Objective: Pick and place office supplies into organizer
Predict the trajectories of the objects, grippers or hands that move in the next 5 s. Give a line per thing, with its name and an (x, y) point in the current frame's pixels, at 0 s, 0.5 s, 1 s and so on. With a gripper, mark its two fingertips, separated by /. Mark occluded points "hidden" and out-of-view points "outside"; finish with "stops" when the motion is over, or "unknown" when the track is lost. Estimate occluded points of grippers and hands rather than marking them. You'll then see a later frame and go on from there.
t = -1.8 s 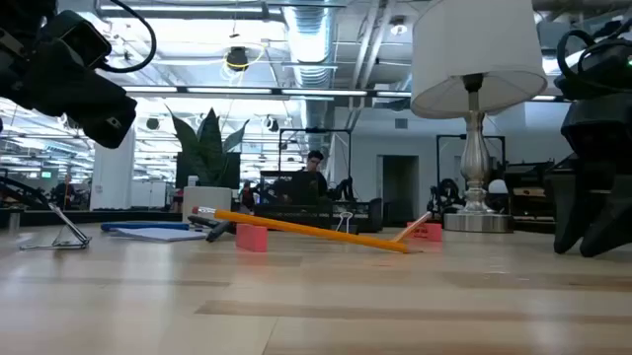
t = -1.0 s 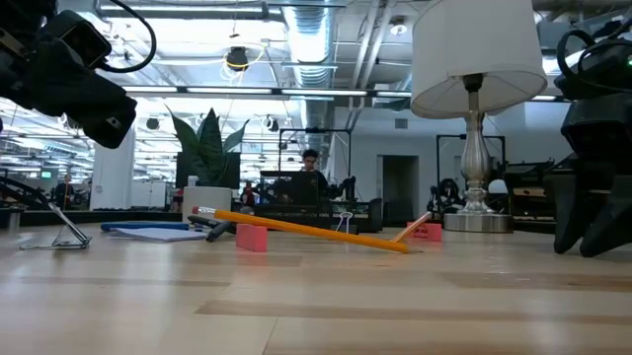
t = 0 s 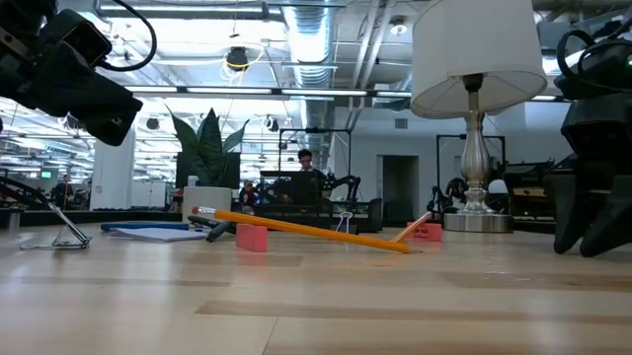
robot's left gripper: (139, 107)/(131, 99) (139, 107)/(131, 100) (143, 101)/(135, 94) (167, 62)/(163, 55) (145, 25)/(136, 15) (141, 6)/outside outside outside outside outside outside
robot's right gripper: (579, 257)/(559, 253) (579, 257)/(559, 253) (579, 256)/(559, 252) (579, 257)/(559, 253) (579, 257)/(559, 253) (579, 257)/(559, 253) (539, 217)/(522, 213) (465, 106)/(453, 113) (437, 143)/(429, 145) (422, 123)/(416, 120) (428, 135)/(422, 131)

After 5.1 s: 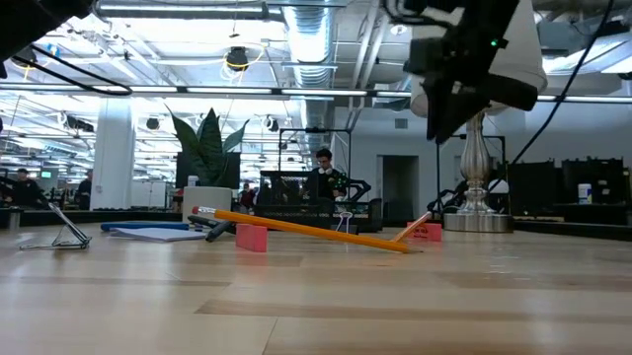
robot's right gripper: (437, 145)/(431, 142) (457, 185)/(449, 183) (442, 178)/(432, 175) (438, 180)/(420, 175) (438, 180)/(421, 175) (446, 196)/(429, 191) (439, 203)/(421, 198) (440, 204)/(422, 200) (441, 218)/(423, 214) stops

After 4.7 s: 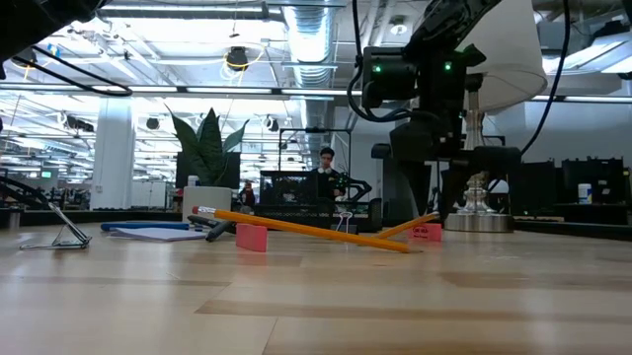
orange pencil: (406, 227) (406, 227) (405, 227) (404, 227) (400, 227) (397, 227) (393, 223) (391, 213) (376, 184) (353, 148) (339, 126)
robot's right gripper: (440, 220)/(422, 216) (441, 220)/(423, 217) (441, 222)/(423, 219) (439, 223)/(427, 220) (434, 222)/(431, 221) (432, 221)/(431, 221) (434, 219)/(433, 219) (436, 202)/(435, 202) (422, 171)/(421, 170) (392, 131)/(392, 130) (370, 111)/(369, 110)

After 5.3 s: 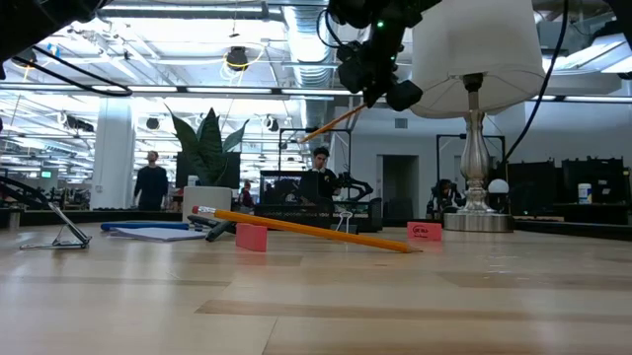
orange pencil: (334, 122) (326, 135) (316, 139) (308, 132) (305, 127) (309, 144) (310, 161) (308, 170) (307, 179) stops
robot's left gripper: outside outside outside outside outside outside outside outside outside outside (190, 10)/(187, 9)
robot's right gripper: (366, 105)/(366, 105) (352, 110)/(352, 110) (340, 116)/(339, 115) (337, 96)/(336, 96) (332, 94)/(332, 93) (341, 111)/(340, 110) (338, 126)/(337, 126) (340, 128)/(334, 125) (333, 97)/(328, 93) (350, 44)/(350, 42) (391, 67)/(389, 68)

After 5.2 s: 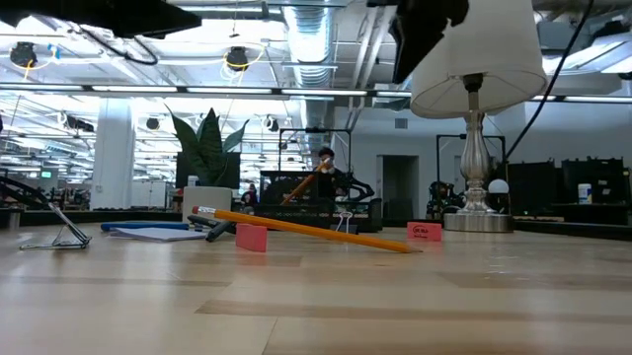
robot's left gripper: (203, 21)/(200, 20) (214, 51)/(209, 47) (208, 79)/(201, 72) (206, 115)/(192, 103) (198, 136)/(177, 121) (194, 137)/(174, 123) (191, 159)/(168, 147) (206, 170)/(189, 158) (205, 189)/(187, 178) (203, 201)/(184, 189) (208, 203)/(190, 191)
robot's right gripper: (398, 82)/(396, 82) (422, 78)/(419, 81) (430, 108)/(427, 110) (444, 106)/(441, 108) (455, 121)/(454, 122) (449, 118)/(450, 118) (452, 120)/(453, 120) (455, 123)/(456, 122) stops

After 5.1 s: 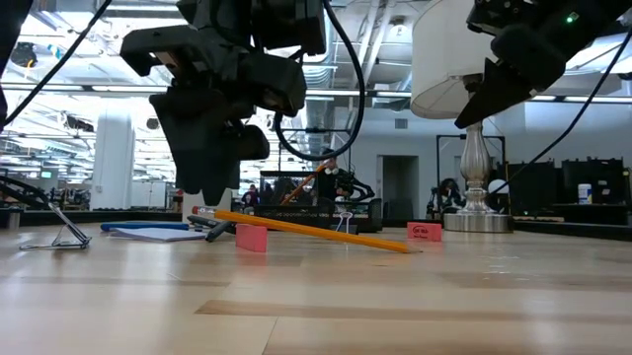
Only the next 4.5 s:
pink eraser: (251, 238) (251, 238) (251, 238) (251, 238) (251, 238) (251, 238) (251, 238) (249, 238) (248, 238) (237, 243)
robot's left gripper: (209, 203)/(191, 192) (209, 204)/(191, 193) (210, 214)/(192, 202) (212, 214)/(193, 203) (212, 215)/(194, 203) (210, 223)/(191, 212) (204, 239)/(185, 226) (206, 241)/(191, 231) (210, 236)/(209, 236) (203, 233)/(202, 232)

